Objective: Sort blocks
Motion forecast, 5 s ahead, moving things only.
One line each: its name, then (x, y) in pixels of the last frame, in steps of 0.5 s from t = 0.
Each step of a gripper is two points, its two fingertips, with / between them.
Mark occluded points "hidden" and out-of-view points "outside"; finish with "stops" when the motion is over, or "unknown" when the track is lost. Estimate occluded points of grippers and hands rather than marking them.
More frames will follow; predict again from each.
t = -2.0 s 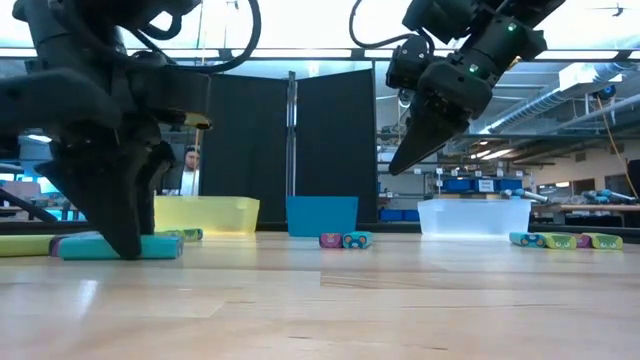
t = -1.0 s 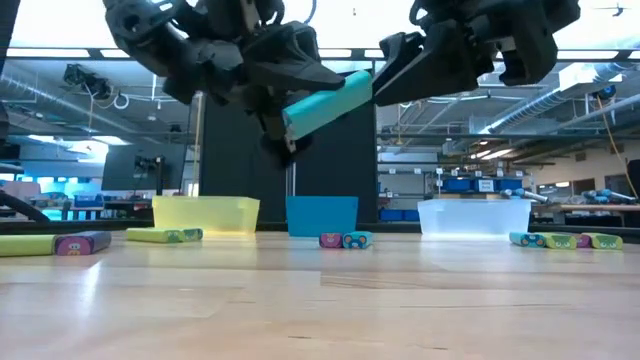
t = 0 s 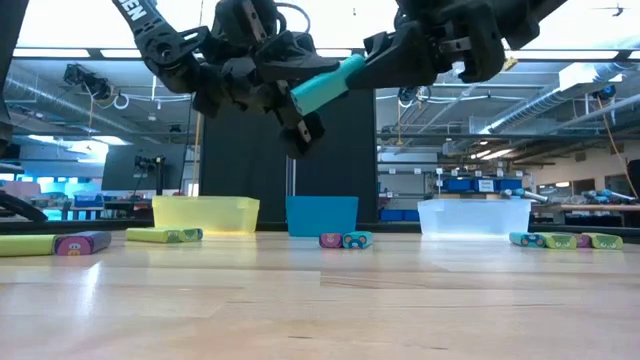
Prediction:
teal block: (329, 85) (351, 84) (386, 120) (429, 183) hidden hidden hidden hidden hidden hidden hidden
robot's left gripper: (343, 91)/(336, 73) (352, 105)/(339, 71) (346, 98)/(341, 77) (346, 89)/(338, 67) (345, 89)/(338, 70) (340, 101)/(336, 86) (313, 111)/(312, 110) (312, 125)/(311, 125) (312, 125)/(312, 124) (310, 130)/(310, 130) (310, 131)/(310, 130)
robot's right gripper: (350, 83)/(344, 84) (350, 77)/(348, 76) (416, 126)/(418, 125) (444, 183)/(448, 183) (446, 210)/(452, 210) (454, 197)/(463, 198) (448, 155)/(448, 155) (504, 180)/(504, 180) (560, 225)/(560, 225) (545, 227)/(546, 227) (604, 211)/(609, 210)

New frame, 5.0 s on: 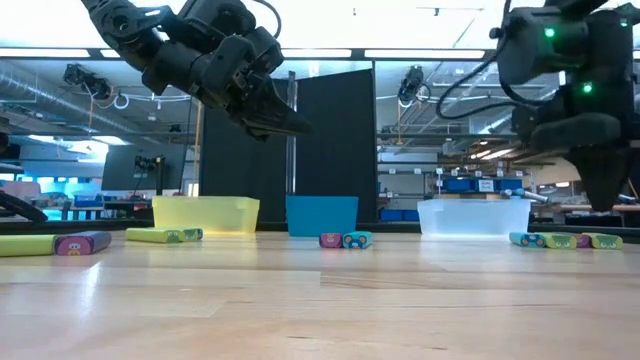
lime green block: (602, 241) (602, 241) (615, 243) (623, 245) (619, 244) (608, 238) (570, 208) (437, 140) (359, 138) (328, 160) hidden
robot's left gripper: (310, 131)/(310, 130) (311, 129)/(310, 129) (311, 130)/(311, 129) (311, 130)/(310, 129) (310, 130)/(310, 130) (311, 129)/(311, 129) (315, 123)/(315, 122) (315, 115)/(315, 114) (306, 111)/(306, 110) stops
robot's right gripper: (604, 211)/(609, 210) (607, 235)/(608, 235) (635, 235)/(636, 235) (623, 210)/(629, 212) outside outside (587, 212)/(593, 213) (433, 140)/(437, 142) (356, 136)/(358, 136) (339, 190)/(338, 188) (338, 212)/(336, 210)

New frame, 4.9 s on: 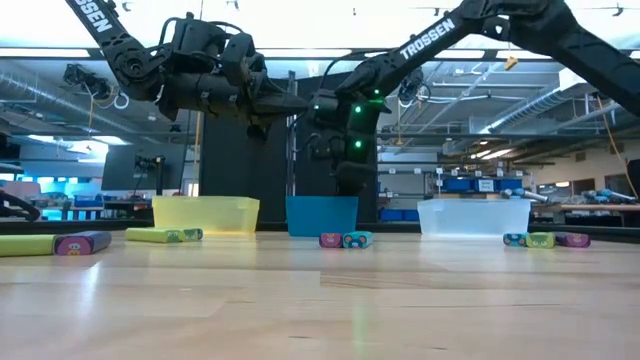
robot's left gripper: (308, 106)/(308, 105) (308, 106)/(308, 105) (305, 108)/(305, 107) (302, 117)/(302, 117) (292, 131)/(292, 131) (254, 157)/(253, 156) (169, 181)/(162, 180) (157, 190)/(127, 183) (137, 212)/(99, 207) (123, 224)/(79, 223) (120, 232)/(76, 232)
robot's right gripper: (338, 213)/(337, 211) (337, 213)/(336, 210) (337, 212)/(336, 209) (339, 176)/(339, 176) (328, 165)/(328, 165) (357, 150)/(357, 150) (368, 161)/(368, 161) stops

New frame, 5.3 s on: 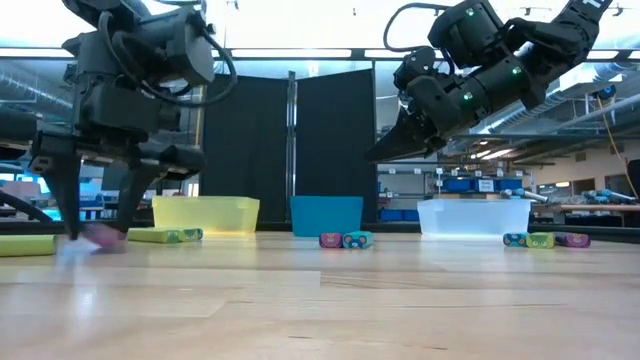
purple block: (101, 236) (112, 242) (137, 233) (203, 190) (214, 185) (211, 190) hidden hidden hidden hidden hidden
robot's left gripper: (118, 237)/(73, 237) (130, 236)/(86, 237) (130, 242)/(106, 243) (206, 185)/(198, 186) (212, 181)/(217, 180) (211, 200)/(217, 199) (212, 216)/(218, 215) (213, 215)/(229, 210) (245, 155)/(253, 150) (215, 155)/(201, 147) (173, 205)/(147, 203)

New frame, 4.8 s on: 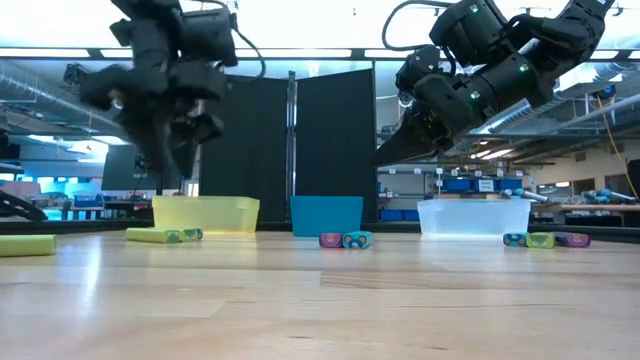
robot's left gripper: (184, 180)/(160, 175) (159, 223)/(131, 223) (157, 240)/(128, 241) (155, 239)/(143, 240) (270, 154)/(269, 154) (320, 194)/(320, 194) (322, 215)/(323, 215) (320, 217)/(320, 218) (318, 218)/(319, 218) (322, 213)/(322, 214) (357, 165)/(357, 165)

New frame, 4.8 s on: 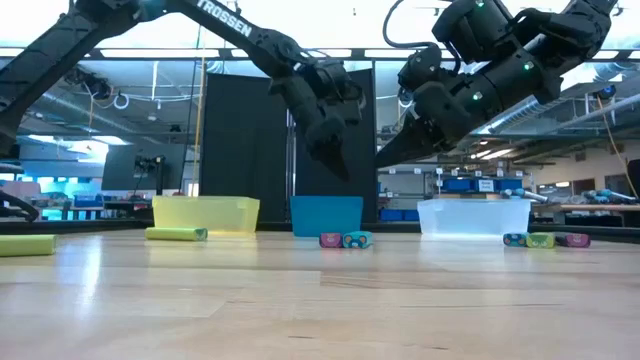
robot's left gripper: (346, 179)/(346, 179) (372, 152)/(372, 152) (386, 135)/(386, 135) (388, 133)/(388, 133) (331, 104)/(331, 104) (284, 116)/(283, 115) (287, 124)/(287, 123) (285, 125)/(285, 125) (277, 137)/(277, 136) stops
robot's right gripper: (373, 165)/(373, 165) (375, 164)/(376, 164) (387, 173)/(388, 173) (387, 173)/(387, 173) (386, 171)/(386, 171) (379, 171)/(379, 171) (400, 187)/(401, 187) (520, 203)/(521, 203) (565, 207)/(566, 207) (565, 229)/(587, 229) (566, 240)/(592, 238)

